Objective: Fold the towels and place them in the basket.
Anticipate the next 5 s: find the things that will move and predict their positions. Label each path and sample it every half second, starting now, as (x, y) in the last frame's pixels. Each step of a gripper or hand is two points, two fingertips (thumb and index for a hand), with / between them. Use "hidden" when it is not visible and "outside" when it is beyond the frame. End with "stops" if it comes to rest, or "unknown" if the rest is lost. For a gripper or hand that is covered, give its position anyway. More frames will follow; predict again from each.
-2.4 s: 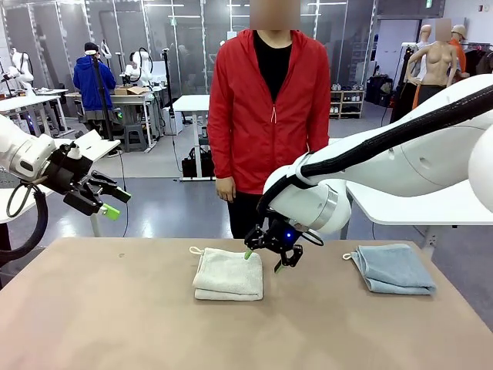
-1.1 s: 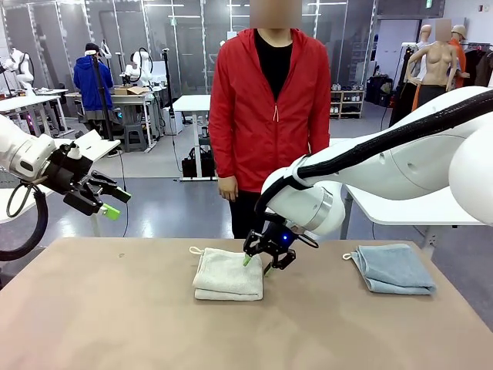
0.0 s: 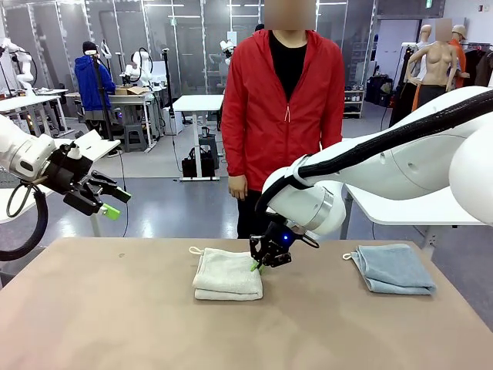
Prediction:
white folded towel: (229, 274) (229, 274) (229, 274) (248, 266) (307, 252) (354, 241) (373, 236) (375, 235) (373, 234) (372, 235) (371, 241)
hand on the left: (246, 195)/(243, 200) (252, 194)/(249, 199) (248, 193)/(245, 199) (237, 196)/(234, 201) (223, 200)/(220, 205) (213, 203)/(210, 209) (216, 206)/(213, 212) (227, 208)/(224, 213) (237, 209)/(234, 214) (252, 211)/(249, 216) (261, 212)/(258, 217)
hand on the right: (323, 189)/(324, 195) (329, 189)/(330, 195) (326, 188)/(326, 194) (313, 191)/(314, 197) (295, 197)/(296, 202) (283, 200)/(284, 206) (286, 201)/(288, 207) (296, 205)/(298, 210) (308, 208)/(309, 213) (320, 211)/(322, 216) (326, 213)/(327, 218)
robot's right gripper: (254, 271)/(254, 270) (254, 271)/(253, 271) (254, 271)/(253, 271) (263, 246)/(262, 246) (323, 225)/(322, 225) (356, 205)/(354, 205) (372, 202)/(370, 201) (375, 201)/(374, 201) (375, 200)/(374, 200) (373, 203)/(371, 202) (373, 207)/(372, 207)

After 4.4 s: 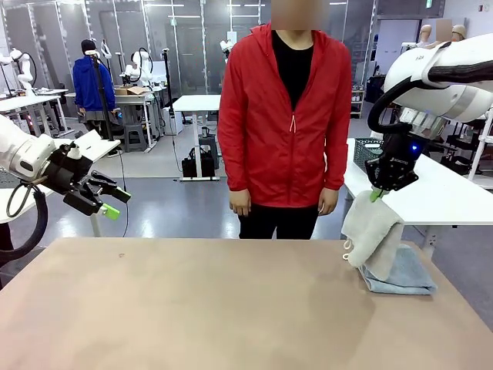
white folded towel: (373, 234) (367, 240) (384, 246) (398, 255) (401, 259) (402, 261) stops
hand on the left: (250, 210)/(246, 216) (261, 211)/(258, 217) (260, 214)/(257, 220) (246, 218)/(243, 224) (236, 222)/(233, 228) (235, 223)/(233, 229) (237, 222)/(235, 229) (240, 222)/(237, 228) (245, 220)/(243, 226) (257, 217)/(255, 224) (255, 219)/(252, 224)
hand on the right: (319, 210)/(320, 215) (326, 213)/(327, 218) (326, 212)/(327, 217) (313, 212)/(314, 217) (307, 214)/(308, 220) (307, 215)/(308, 220) (308, 216)/(310, 221) (310, 217)/(312, 222) (317, 219)/(319, 224) (327, 220)/(327, 225) (322, 219)/(322, 224)
robot's right gripper: (374, 201)/(373, 201) (370, 207)/(369, 206) (393, 215)/(392, 214) (416, 232)/(415, 231) (426, 241)/(423, 239) (435, 245)/(421, 235) (442, 226)/(425, 217) (450, 169)/(412, 157) (463, 157)/(417, 151) (461, 161)/(415, 156) (462, 160)/(416, 155)

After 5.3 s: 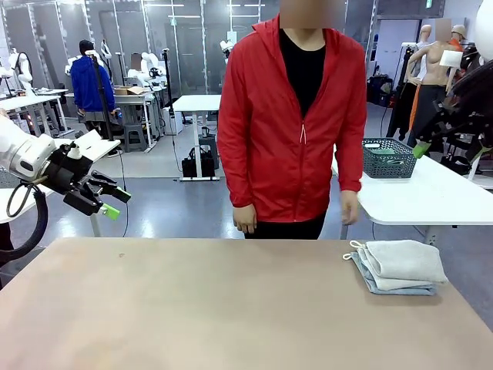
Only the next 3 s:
white folded towel: (402, 264) (400, 264) (371, 234) (374, 167) (378, 146) (383, 153) (383, 153)
blue folded towel: (394, 270) (394, 270) (366, 247) (371, 179) (378, 156) (384, 161) (384, 161)
hand on the left: (255, 227)/(252, 233) (235, 238)/(231, 244) (243, 243)/(239, 250) (278, 240)/(272, 246) (303, 227)/(296, 232) (319, 212)/(311, 216) (324, 210)/(315, 216)
hand on the right: (344, 218)/(348, 224) (405, 248)/(421, 247) (369, 216)/(377, 217) (369, 151)/(374, 152) (372, 135)/(377, 135) (371, 145)/(377, 145) (354, 136)/(355, 139)

